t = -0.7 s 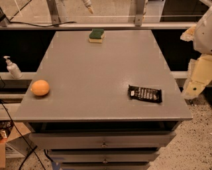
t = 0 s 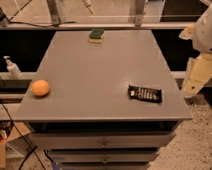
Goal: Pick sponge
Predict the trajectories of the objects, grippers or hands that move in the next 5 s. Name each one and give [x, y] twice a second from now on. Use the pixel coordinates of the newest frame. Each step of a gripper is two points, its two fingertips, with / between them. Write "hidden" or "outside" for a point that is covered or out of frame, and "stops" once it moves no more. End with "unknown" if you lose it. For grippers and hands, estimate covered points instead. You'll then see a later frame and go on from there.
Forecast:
robot gripper: [184, 95]/[180, 36] [171, 86]/[170, 31] [159, 76]/[161, 27] [143, 71]/[146, 27] [131, 65]/[138, 26] [121, 58]/[133, 25] [114, 55]/[129, 26] [109, 55]/[126, 28] [101, 52]/[119, 31] [93, 47]/[111, 32] [88, 43]/[107, 29]

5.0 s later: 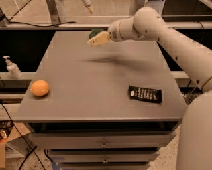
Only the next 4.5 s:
green and yellow sponge: [97, 36] [97, 36] [97, 36] [97, 36] [97, 36] [96, 36] [94, 36] [92, 35] [90, 31] [90, 20]
robot gripper: [88, 43]/[107, 29] [86, 43]/[104, 30] [84, 44]/[101, 31] [83, 42]/[99, 31] [82, 41]/[98, 31] [82, 40]/[96, 30] [83, 39]/[93, 32] [85, 39]/[90, 33] [84, 34]/[89, 28] [83, 25]/[89, 18]

